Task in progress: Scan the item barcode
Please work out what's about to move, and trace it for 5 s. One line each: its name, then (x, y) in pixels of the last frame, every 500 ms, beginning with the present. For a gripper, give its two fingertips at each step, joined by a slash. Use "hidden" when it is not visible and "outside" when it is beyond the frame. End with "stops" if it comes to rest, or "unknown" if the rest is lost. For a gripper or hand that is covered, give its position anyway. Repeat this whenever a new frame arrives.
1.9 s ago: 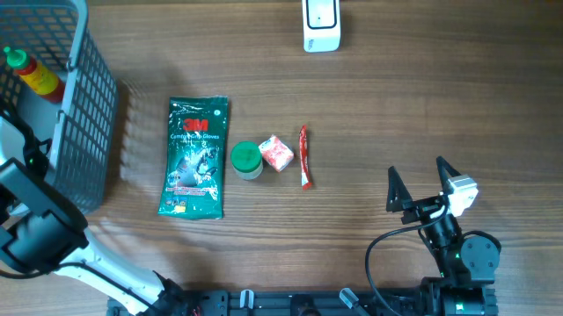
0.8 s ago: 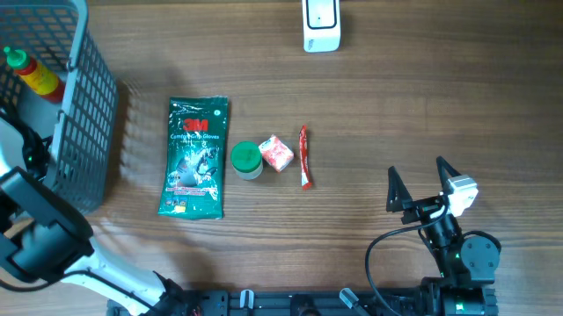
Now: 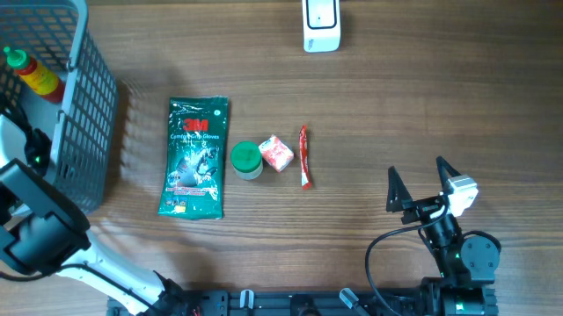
teal wipes packet: hidden (37, 64) (158, 67) (299, 114) (327, 158) (320, 165) stops
robot's left gripper: (61, 175)/(49, 158) outside (172, 64)/(179, 42) (297, 121)/(312, 114) (315, 159)/(337, 161) (299, 140)/(332, 145) (152, 61)/(200, 34) outside outside/(12, 30) outside/(25, 39) (9, 65)/(34, 48)

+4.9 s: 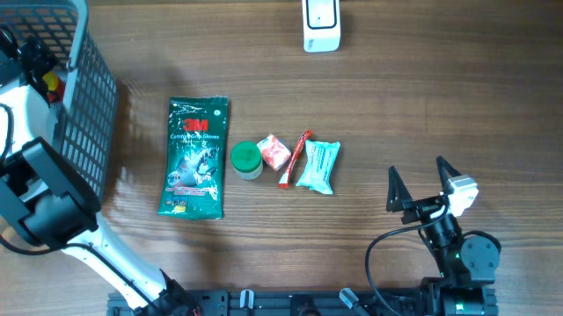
red sauce bottle with green cap: (39, 75) (37, 73) (29, 69) (20, 31) (170, 46) (284, 86) (357, 118) (364, 126) (362, 117) (362, 110) (362, 110)
robot's left gripper: (8, 66)/(35, 46) (0, 52)/(15, 41) outside/(0, 36) outside (152, 7)/(173, 4) (299, 56)/(316, 60) (368, 86)/(382, 92) (373, 96)/(388, 102) (364, 86)/(389, 95) (348, 80)/(393, 94) (308, 19)/(367, 35)

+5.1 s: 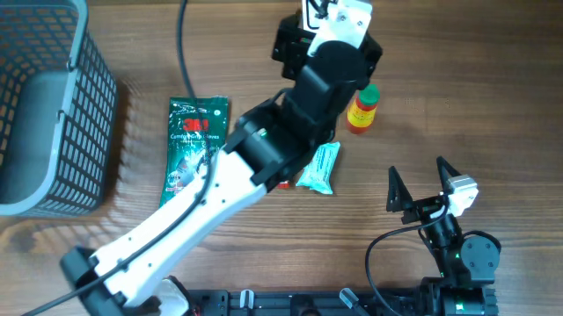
red sauce bottle with green cap: (362, 110) (362, 110) (362, 110) (362, 110) (362, 110) (362, 109) (360, 108) (359, 106) (362, 119) (373, 120) (371, 118)
robot's left gripper: (297, 12)/(356, 31) (246, 4)/(309, 29) (124, 38)/(210, 73) outside/(112, 181) (3, 172)/(121, 201) (28, 167)/(139, 199) (28, 177)/(139, 207) (20, 185)/(133, 211) outside/(120, 233) stops
robot's right gripper: (391, 169)/(435, 158) (392, 168)/(434, 159) (396, 165)/(416, 166) (370, 189)/(368, 194) (377, 170)/(394, 186) (388, 86)/(424, 115) (353, 80)/(386, 108) (356, 95)/(371, 107) (359, 122)/(378, 122) (367, 113)/(385, 109) (366, 119)/(378, 103)

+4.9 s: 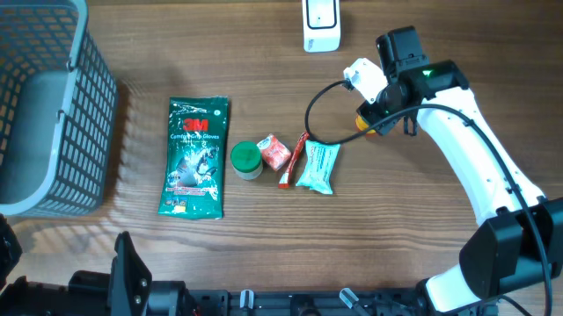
red sauce bottle with green cap: (371, 117) (368, 122) (366, 125) (365, 128) (365, 128) (365, 128) (365, 128) (364, 128) (361, 125) (358, 123) (358, 119)
robot's left gripper: outside/(120, 233) outside/(120, 233) outside/(121, 232) (15, 208)/(130, 226) (40, 190)/(143, 210) (73, 158)/(161, 177) stops
robot's right gripper: (366, 119)/(379, 105) (363, 129)/(374, 112) (358, 132)/(383, 95) (383, 125)/(430, 140) (381, 129)/(387, 178) (396, 103)/(394, 147) (366, 107)/(372, 147) (358, 106)/(365, 146) (354, 121)/(361, 147) (344, 108)/(355, 146) (342, 114)/(347, 134)

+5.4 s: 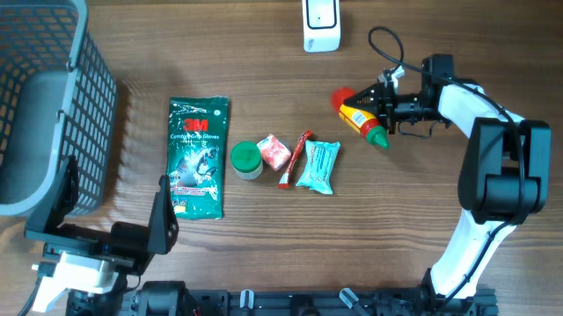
red sauce bottle with green cap: (359, 117) (362, 128) (346, 147) (338, 153) (338, 149) (342, 138) (356, 119) (376, 83) (369, 39) (344, 8) (331, 12)
robot's left gripper: (74, 158)/(162, 177) (78, 156)/(164, 176) (85, 152)/(167, 171) (86, 152)/(168, 170) (128, 138)/(191, 154) (161, 164)/(208, 169) (174, 169)/(216, 169) (182, 179)/(221, 177) stops
robot's right gripper: (345, 104)/(348, 117) (348, 118)/(349, 125) (328, 141)/(330, 139) (320, 145)/(322, 147) (319, 141)/(324, 144) (319, 136)/(327, 141) (333, 103)/(350, 106) (382, 78)/(405, 85) (361, 16)/(386, 16) outside outside

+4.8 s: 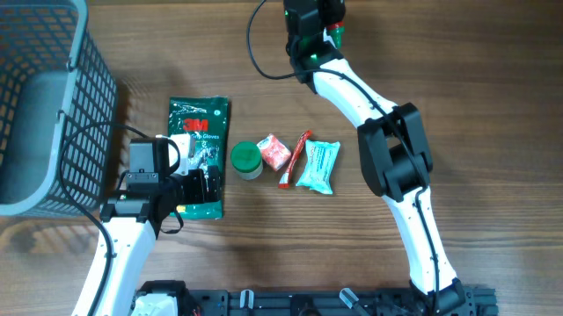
red sauce bottle with green cap: (333, 11) (330, 14) (358, 16) (478, 40) (555, 100) (561, 123) (561, 125) stops
robot's right gripper: outside outside (329, 5)/outside (476, 27)/(498, 25) outside outside (456, 40)/(493, 73) (329, 120)/(375, 131) (305, 151)/(339, 152) (304, 161)/(333, 159) (321, 168)/(336, 166)

